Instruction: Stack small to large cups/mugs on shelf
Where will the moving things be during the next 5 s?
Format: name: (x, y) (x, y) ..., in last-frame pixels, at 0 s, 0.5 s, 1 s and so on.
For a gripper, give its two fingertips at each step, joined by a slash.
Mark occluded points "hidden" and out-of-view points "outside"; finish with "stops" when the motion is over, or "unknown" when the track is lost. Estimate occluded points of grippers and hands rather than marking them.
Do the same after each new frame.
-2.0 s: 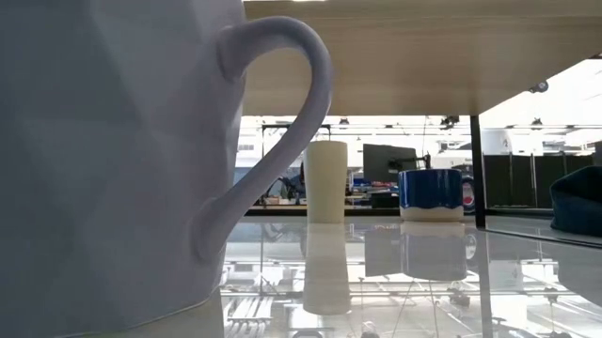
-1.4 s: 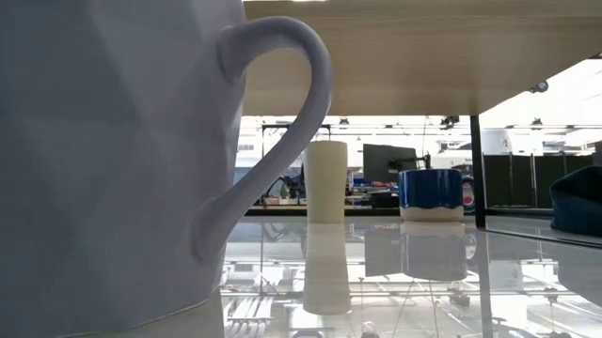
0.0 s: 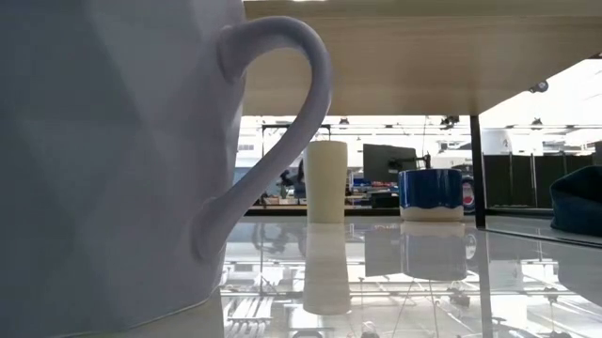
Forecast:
blue and white mug: (433, 195) (433, 195) (433, 195) (433, 195) (433, 195) (433, 195) (433, 195) (433, 195) (433, 195) (435, 187) (437, 177)
black gripper: outside outside (422, 141)/(428, 141) (423, 150)/(428, 150) (425, 163)/(428, 164) (427, 168)/(431, 169) (429, 174)/(433, 174) (429, 179)/(434, 179) (430, 184)/(434, 184) (433, 175)/(437, 175) (437, 163)/(441, 163)

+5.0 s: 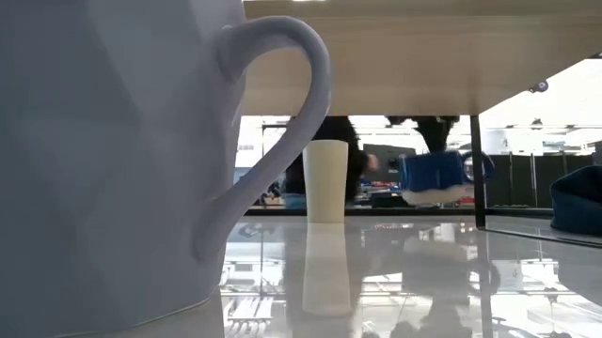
blue and white mug: (437, 177) (404, 116) hidden hidden hidden hidden hidden hidden hidden hidden hidden
black gripper: (437, 163)/(441, 163) (407, 100)/(411, 100) outside outside outside outside outside outside outside outside outside

